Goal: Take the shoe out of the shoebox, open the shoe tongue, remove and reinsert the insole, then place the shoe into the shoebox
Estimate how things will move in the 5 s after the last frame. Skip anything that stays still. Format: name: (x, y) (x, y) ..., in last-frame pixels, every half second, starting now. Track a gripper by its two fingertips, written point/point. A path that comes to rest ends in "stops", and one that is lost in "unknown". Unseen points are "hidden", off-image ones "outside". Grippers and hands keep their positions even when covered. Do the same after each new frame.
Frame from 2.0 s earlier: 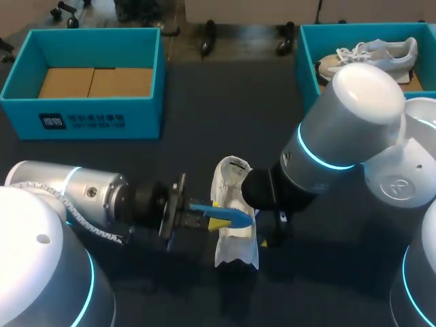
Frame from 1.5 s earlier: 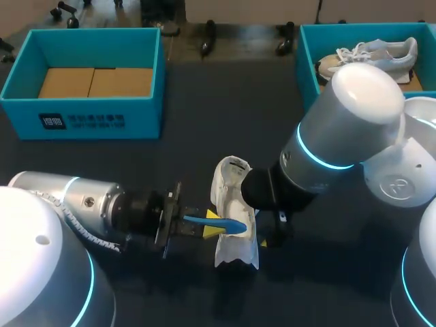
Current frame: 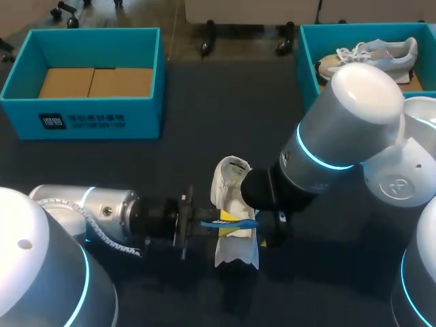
blue and black insole: (229, 223) (230, 221) (231, 219) (234, 221) (236, 220) (237, 219) (237, 218) (237, 218) (238, 218) (238, 220) (238, 222)
robot's left gripper: (240, 223)/(239, 226) (240, 222)/(240, 224) (241, 219)/(241, 222) (243, 220)/(243, 223) (243, 221)/(243, 223) (242, 217)/(242, 219) (244, 215)/(244, 218) (244, 215)/(244, 219) (244, 212)/(244, 221) (244, 213)/(244, 222) (245, 215)/(245, 224)

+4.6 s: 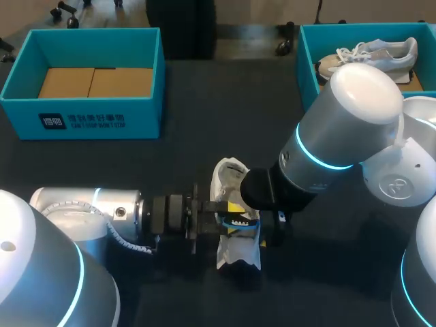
blue and black insole: (238, 221) (238, 223) (237, 222) (237, 217) (236, 213) (237, 211) (238, 212) (238, 214) (237, 212) stops
robot's left gripper: (245, 214)/(245, 224) (245, 215)/(245, 225) (248, 223)/(248, 226) (247, 224)/(247, 227) (245, 218)/(245, 221) (248, 218)/(249, 221) (248, 214)/(248, 225) (247, 217)/(247, 228) (245, 225)/(245, 227) (243, 219)/(243, 221) (248, 218)/(248, 221)
robot's right gripper: (265, 244)/(258, 207) (272, 246)/(266, 210) stops

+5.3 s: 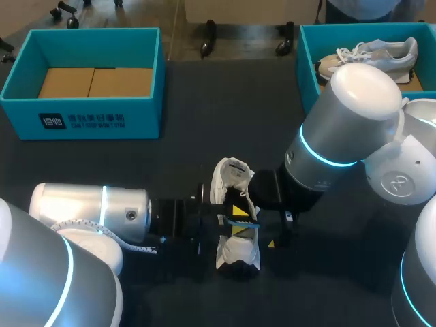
robot's left gripper: (247, 217)/(246, 225) (243, 226)/(243, 229) (240, 223)/(240, 226) (246, 215)/(245, 230) (241, 226)/(240, 229) (241, 223)/(241, 225) (244, 218)/(243, 233) (240, 227)/(239, 229) (244, 224)/(243, 229) (240, 225)/(239, 233) (243, 227)/(243, 230)

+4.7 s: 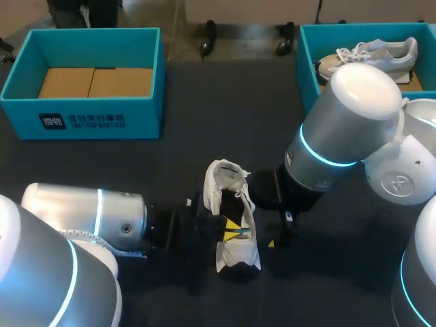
robot's left gripper: (238, 228)/(238, 230) (246, 221)/(244, 233) (238, 217)/(234, 236) (223, 212)/(217, 231) (215, 208)/(207, 222) (216, 211)/(215, 212) (214, 213)/(213, 214) (211, 201)/(210, 202) (211, 196)/(210, 196) (213, 195)/(212, 196) (212, 203)/(211, 203)
robot's right gripper: (273, 245)/(267, 210) (273, 245)/(267, 210) (273, 245)/(267, 210) (282, 241)/(276, 206) (320, 233)/(310, 198) (341, 227)/(327, 192) (342, 228)/(329, 193) (373, 216)/(355, 182) (385, 214)/(363, 181) stops

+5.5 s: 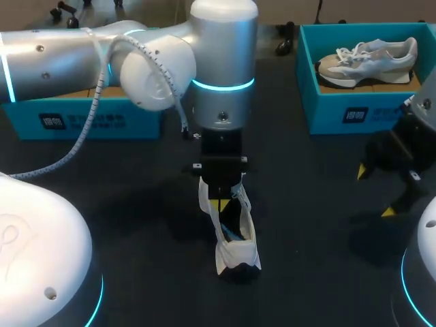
robot's left gripper: (219, 208)/(218, 208) (227, 219)/(226, 219) (221, 228)/(220, 228) (228, 236)/(227, 236) (222, 234)/(221, 234) (229, 242)/(229, 242) (230, 235)/(229, 235) (224, 247)/(224, 247) (235, 238)/(234, 238) (226, 245)/(225, 246) (231, 251)/(230, 251)

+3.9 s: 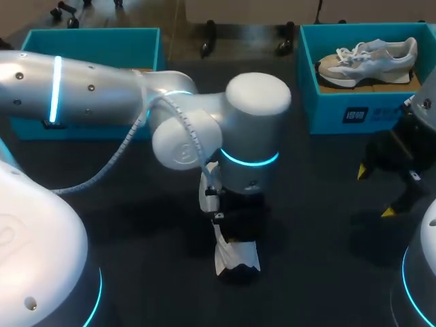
robot's left gripper: (233, 241)/(232, 241) (228, 242)/(227, 243) (228, 251)/(228, 251) (235, 245)/(235, 245) (232, 230)/(231, 230) (231, 240)/(230, 240) (227, 249)/(227, 249) (246, 240)/(245, 240) (244, 241)/(243, 241) (237, 240)/(236, 241) (239, 227)/(238, 227)

